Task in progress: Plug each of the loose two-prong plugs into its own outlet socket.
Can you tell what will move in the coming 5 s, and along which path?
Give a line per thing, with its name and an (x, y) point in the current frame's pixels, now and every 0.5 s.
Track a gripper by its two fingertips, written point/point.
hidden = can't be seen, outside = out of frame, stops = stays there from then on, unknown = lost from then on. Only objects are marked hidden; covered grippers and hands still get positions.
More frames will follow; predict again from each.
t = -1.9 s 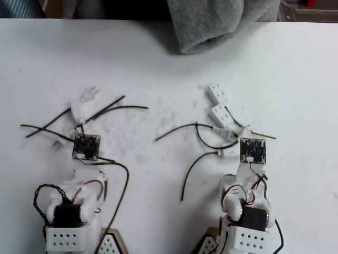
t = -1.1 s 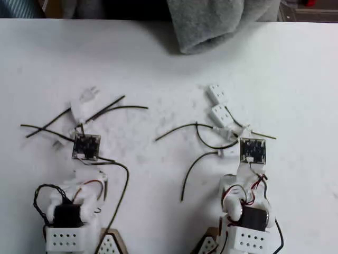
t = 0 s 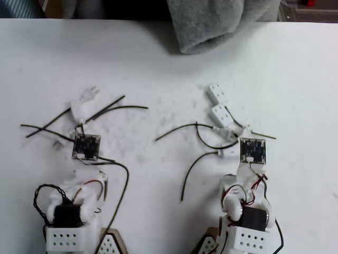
right gripper: (234, 176)/(240, 177) (234, 176)/(240, 177) (239, 163)/(245, 164) (244, 150)/(250, 150) (251, 134)/(257, 134) (265, 107)/(271, 107) (232, 60)/(245, 59) (217, 82)/(233, 76) (211, 94)/(226, 87) (209, 96)/(223, 89) (206, 89)/(220, 84)

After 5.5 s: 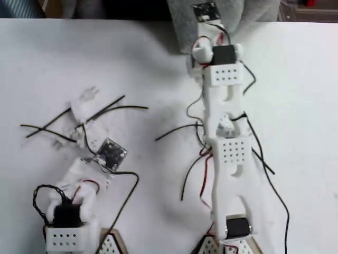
left gripper: (88, 174)/(92, 177) (83, 164)/(88, 166) (77, 155)/(82, 157) (61, 141)/(67, 142) (46, 125)/(54, 126) (46, 102)/(65, 107) (62, 90)/(77, 103) (70, 90)/(83, 103) (78, 90)/(89, 103) (80, 89)/(89, 101) (56, 65)/(66, 75)
right gripper: (204, 81)/(217, 79) (168, 105)/(182, 107) (152, 117)/(169, 122) (187, 106)/(204, 108) (211, 110)/(229, 111) (211, 116)/(228, 118) stops

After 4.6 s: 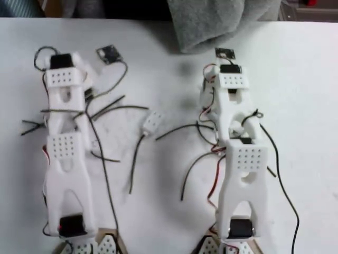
white two-prong plug with black cord: hidden hidden (77, 91) (96, 118) (116, 112) (129, 108) hidden (129, 107) stops
left gripper: (80, 89)/(89, 100) (50, 59)/(60, 69) (69, 89)/(84, 97) (88, 115)/(105, 124) (109, 109)/(126, 118) (122, 103)/(139, 113) (123, 100)/(139, 109) stops
right gripper: (211, 116)/(228, 118) (211, 116)/(228, 118) (211, 116)/(228, 118) (211, 115)/(228, 117) (206, 94)/(223, 95) (179, 75)/(197, 72) (135, 100)/(150, 94) (124, 105)/(135, 98) (128, 99)/(137, 93) (130, 94)/(137, 89) (153, 91)/(159, 87)

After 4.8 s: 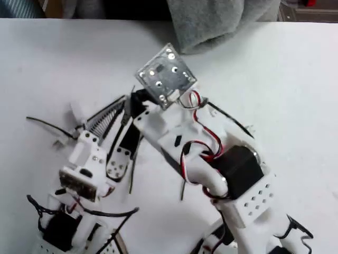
white two-prong plug with black cord: (129, 106) (131, 105) (106, 101) hidden hidden hidden hidden hidden hidden hidden hidden
left gripper: (125, 99)/(140, 108) (124, 99)/(139, 108) (98, 98)/(114, 103) (100, 89)/(114, 95) (108, 88)/(121, 94) (123, 97)/(135, 103) (138, 106)/(150, 113) (147, 112)/(159, 119) (146, 112)/(158, 120) (146, 113)/(157, 120) (145, 109)/(157, 116)
right gripper: (132, 95)/(138, 91) (184, 85)/(191, 81) (240, 114)/(247, 113) (246, 136)/(251, 136) (249, 149)/(254, 150) stops

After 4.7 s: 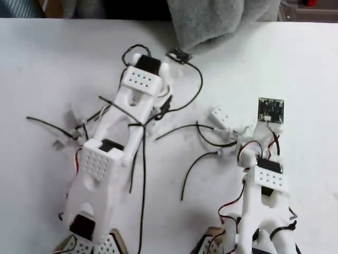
left gripper: (145, 114)/(157, 121) (144, 106)/(156, 113) (144, 98)/(156, 106) (144, 95)/(154, 107) (122, 144)/(130, 155) (112, 150)/(120, 160) (101, 157)/(110, 166) (98, 159)/(107, 168) (106, 159)/(115, 169) (115, 165)/(122, 176) (119, 173)/(125, 184)

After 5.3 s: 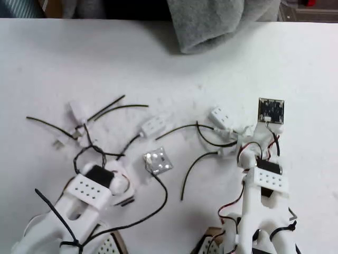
left gripper: (116, 178)/(121, 189) (116, 180)/(121, 192) (119, 180)/(123, 192) (123, 180)/(127, 192) (124, 181)/(128, 193) (120, 180)/(125, 192) (122, 182)/(125, 194) (124, 182)/(127, 193) (124, 180)/(128, 192) (127, 167)/(133, 179) (145, 145)/(154, 157)

